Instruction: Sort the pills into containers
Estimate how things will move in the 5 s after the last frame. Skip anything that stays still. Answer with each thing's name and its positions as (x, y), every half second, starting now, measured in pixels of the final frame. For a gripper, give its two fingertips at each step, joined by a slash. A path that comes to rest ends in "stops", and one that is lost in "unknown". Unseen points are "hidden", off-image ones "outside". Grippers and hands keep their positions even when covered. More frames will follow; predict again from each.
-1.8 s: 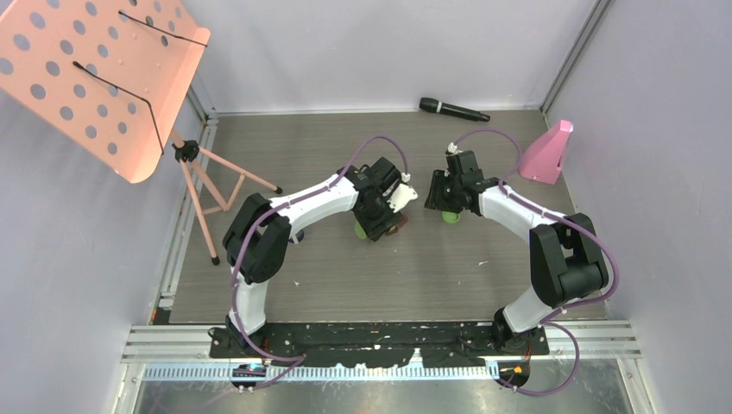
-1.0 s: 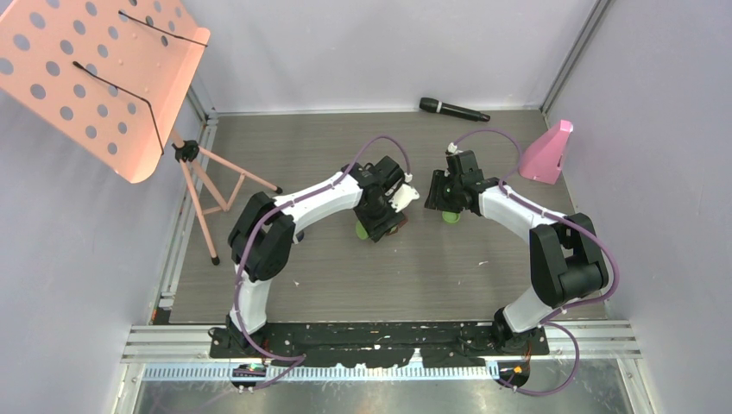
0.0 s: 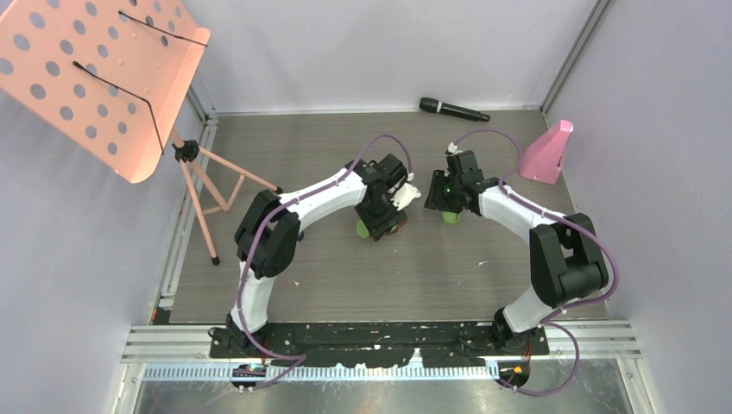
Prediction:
green pill bottle: (376, 226) (375, 228) (374, 230) (373, 230) (373, 230) (371, 229) (369, 226) (371, 213) (366, 177) (362, 166) (360, 166)
robot's left gripper: (370, 226)/(379, 239) (369, 226)/(379, 239) (368, 229)/(377, 243) (367, 230)/(376, 244) (369, 228)/(378, 242) (368, 229)/(378, 242) (368, 224)/(377, 238) (367, 208)/(377, 223) (363, 163)/(378, 178) stops
robot's right gripper: (426, 205)/(438, 207) (426, 206)/(438, 208) (426, 206)/(438, 208) (426, 207)/(437, 209) (425, 207)/(437, 209) (425, 207)/(437, 210) (425, 207)/(436, 210) (418, 206)/(430, 209) (425, 204)/(445, 208) (438, 205)/(453, 206) (440, 213)/(441, 213)

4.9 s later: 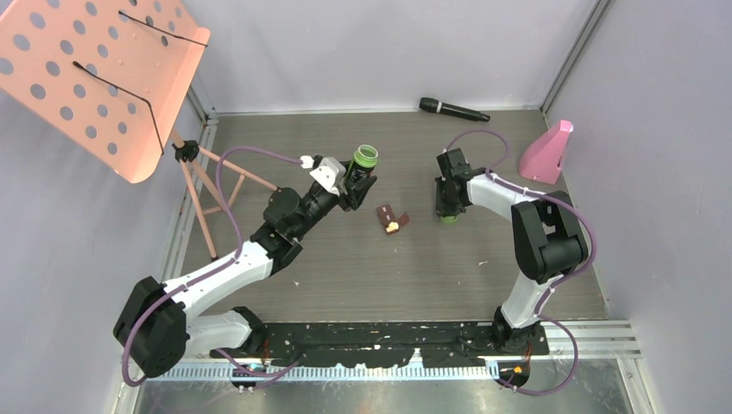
green bottle cap: (448, 215) (422, 203) (395, 183) (395, 183) (396, 183) (400, 184) (401, 187) (395, 187) (396, 195) (395, 200) (404, 200)
robot's left gripper: (359, 161)/(374, 175) (353, 163)/(369, 176) (349, 165)/(365, 178) (349, 167)/(365, 180) stops
robot's right gripper: (440, 214)/(443, 214) (416, 193)/(417, 193) (395, 177)/(395, 178) (393, 174)/(394, 175) (395, 176)/(397, 181) (401, 179)/(404, 184) (401, 174)/(416, 184) (385, 180)/(401, 180) (393, 189)/(414, 187) (384, 198)/(403, 195) (395, 194)/(412, 190)

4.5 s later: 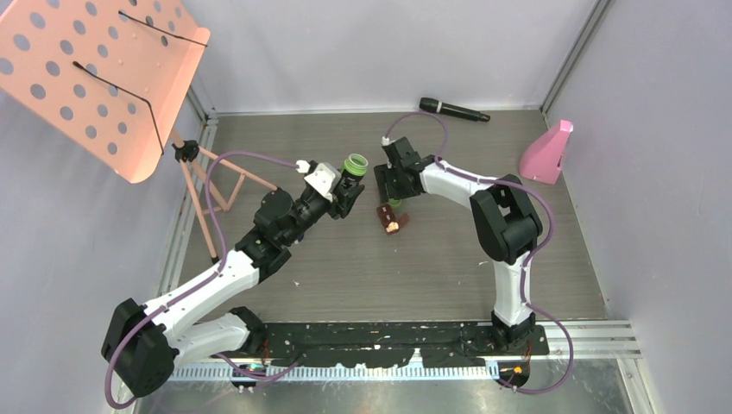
green bottle cap: (395, 200) (405, 200) (409, 200) (407, 196) (405, 192) (384, 191) (382, 191) (381, 189) (380, 186) (374, 179) (373, 176)
robot's right gripper: (383, 199)/(403, 195) (396, 194)/(414, 190) (397, 196)/(408, 193) (402, 197)/(407, 197) (397, 188)/(398, 188) (376, 187)/(376, 187) (377, 184)/(379, 186) (379, 179)/(387, 190) (377, 181)/(394, 186) (371, 179)/(387, 178) (375, 185)/(393, 182)

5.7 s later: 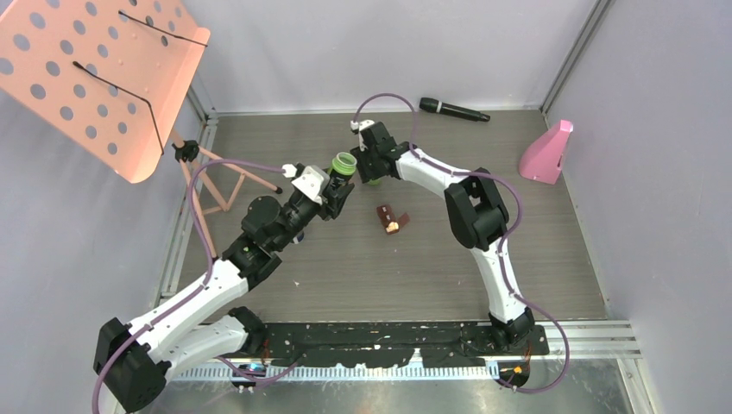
green pill bottle: (341, 173) (340, 174) (344, 174) (349, 174) (349, 174) (349, 174) (348, 173) (337, 168) (325, 162) (313, 156) (311, 157)
green bottle cap: (374, 178) (374, 177) (382, 185) (389, 194) (391, 194) (384, 198) (376, 201) (375, 201) (364, 201) (352, 200) (340, 211)
robot's left gripper: (335, 169)/(352, 182) (334, 170)/(351, 183) (340, 171)/(357, 183) (343, 170)/(359, 183) (343, 170)/(359, 183) (343, 170)/(359, 183) (341, 169)/(358, 182) (332, 164)/(350, 176) (322, 158)/(341, 169) (312, 151)/(331, 161) (311, 152)/(330, 162)
robot's right gripper: (362, 177)/(374, 171) (365, 178)/(366, 178) (393, 186)/(394, 186) (385, 187)/(385, 187) (385, 187)/(386, 190) (385, 177)/(395, 191) (373, 194)/(393, 192) (362, 199)/(372, 193) (365, 203)/(366, 202) (346, 199)/(347, 199) (336, 206)/(336, 206)

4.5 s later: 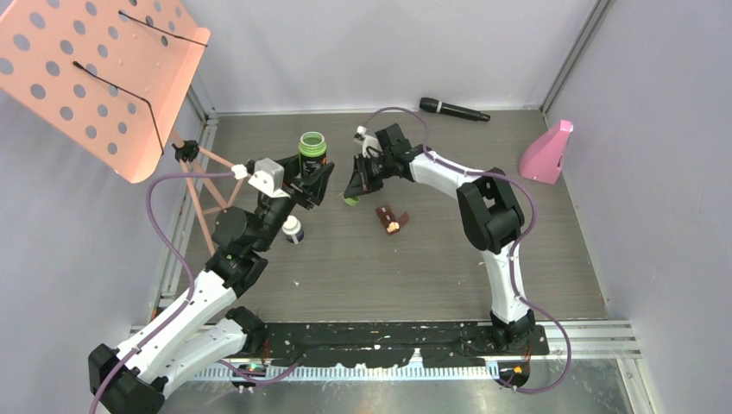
green pill bottle: (312, 156) (311, 157) (312, 157) (315, 157) (312, 158) (296, 160) (292, 162) (304, 164) (316, 166) (318, 167) (325, 168)
green bottle cap: (351, 200) (339, 211) (343, 208) (342, 207) (341, 209) (342, 215) (353, 221) (381, 203) (412, 197) stops
robot's left gripper: (312, 151)/(331, 161) (311, 152)/(330, 162) (312, 152)/(331, 162) (315, 153)/(334, 163) (311, 153)/(330, 163) (294, 153)/(315, 163) (289, 154)/(311, 165) (301, 156)/(321, 167) (314, 160)/(333, 173) (315, 162)/(333, 174) (323, 165)/(340, 178)
robot's right gripper: (345, 197)/(345, 197) (336, 206)/(336, 207) (339, 201)/(342, 204) (339, 197)/(349, 205) (337, 191)/(358, 193) (331, 205)/(353, 201) (345, 220)/(351, 218) (378, 180)/(384, 181) (406, 199)/(410, 201) (397, 188)/(414, 195) (402, 198)/(429, 197)

